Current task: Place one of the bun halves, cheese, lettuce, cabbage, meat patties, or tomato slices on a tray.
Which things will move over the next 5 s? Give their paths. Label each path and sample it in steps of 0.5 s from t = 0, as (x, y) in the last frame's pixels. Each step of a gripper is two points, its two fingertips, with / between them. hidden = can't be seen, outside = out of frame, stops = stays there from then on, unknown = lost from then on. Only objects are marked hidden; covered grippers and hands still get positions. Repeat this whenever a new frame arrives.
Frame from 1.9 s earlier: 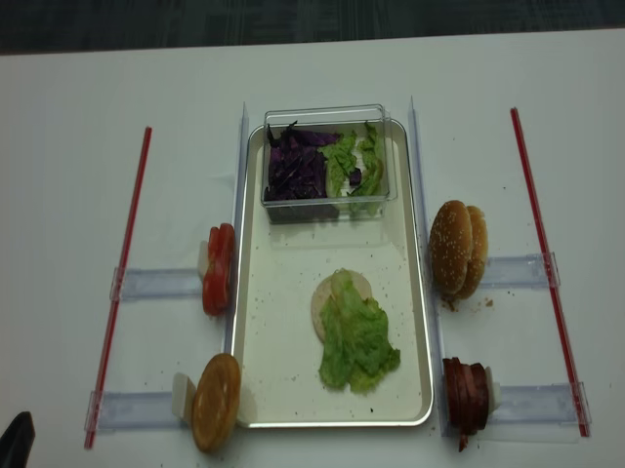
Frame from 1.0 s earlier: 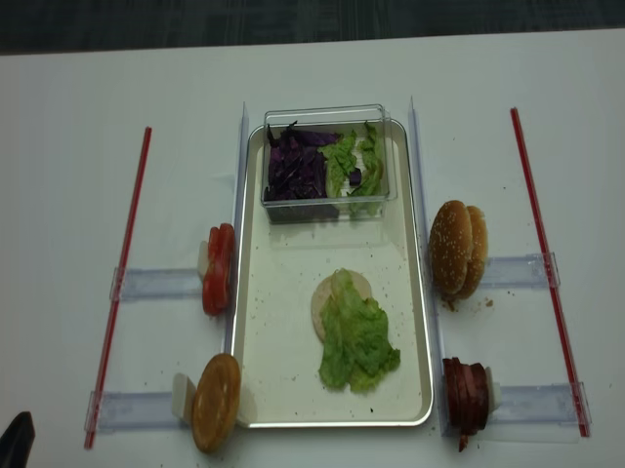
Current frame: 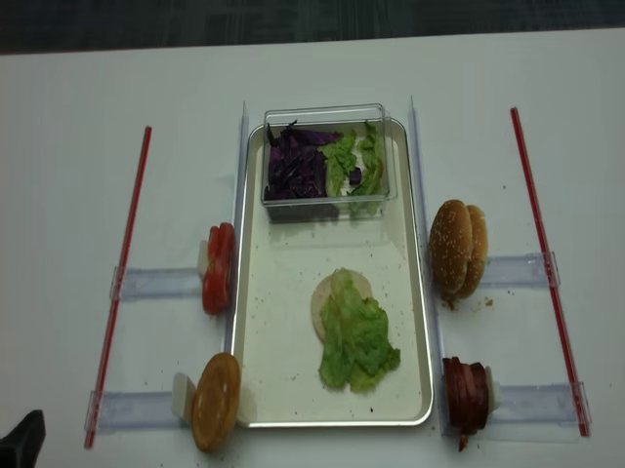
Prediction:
black robot gripper: (0, 413)/(39, 411) (0, 402)/(58, 401) (10, 453)/(78, 456) (26, 377)/(92, 376) (42, 300)/(106, 295) (49, 255)/(110, 250) (98, 254)/(158, 252) (158, 264)/(217, 266) (203, 269)/(261, 273) (204, 262)/(259, 264) (209, 263)/(258, 264)

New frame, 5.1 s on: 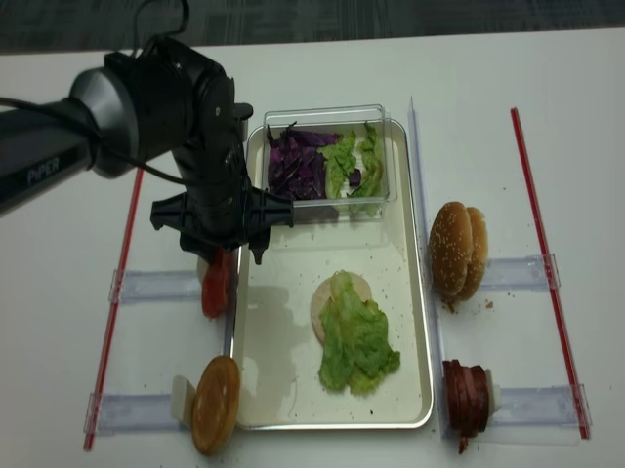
red tomato slice: (224, 267) (224, 267) (224, 267) (226, 267) (222, 260) (214, 244) (228, 244) (283, 247) (347, 249) (356, 269) (356, 290)
black robot gripper: (210, 263)/(258, 264) (215, 266)/(253, 268) (220, 267)/(246, 269) (223, 266)/(238, 268) (220, 257)/(230, 258) (210, 239)/(221, 240) (224, 243)/(236, 245) (276, 248)/(288, 249) (337, 251)/(349, 250) (348, 268)/(360, 267) (349, 288)/(360, 287)

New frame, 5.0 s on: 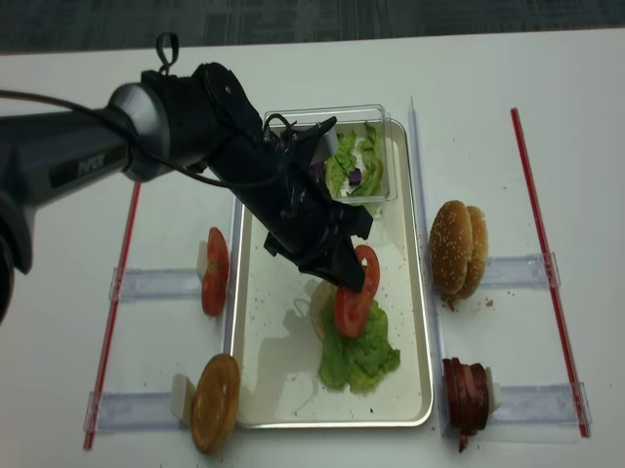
red tomato slice: (356, 292) (355, 301) (351, 298) (347, 298) stops
black robot gripper: (349, 290)/(360, 289) (347, 298)/(359, 297) (343, 293)/(355, 292) (325, 294)/(355, 294) (314, 302)/(354, 299) (312, 299)/(353, 295) (309, 294)/(350, 290) (308, 275)/(350, 271) (308, 242)/(352, 240) (289, 224)/(337, 227) (244, 222)/(295, 232)

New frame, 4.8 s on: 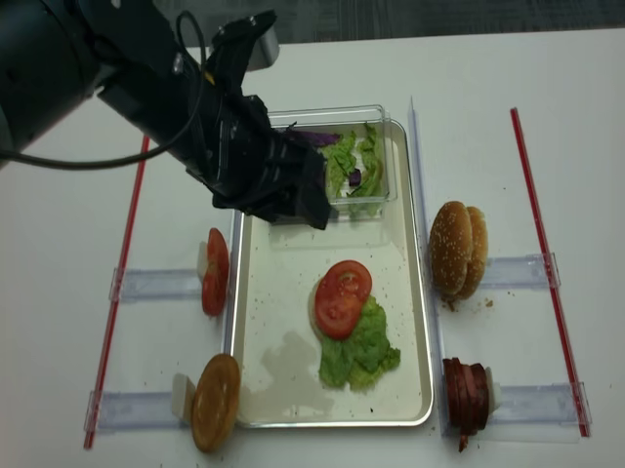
black robot gripper: (272, 220)/(321, 227) (214, 223)/(266, 238) (153, 225)/(210, 245) (69, 208)/(131, 212) (41, 253)/(105, 253) (20, 313)/(86, 309) (6, 378)/(67, 373) (0, 399)/(52, 395) (0, 410)/(46, 405) (0, 415)/(41, 411) (0, 419)/(36, 416)

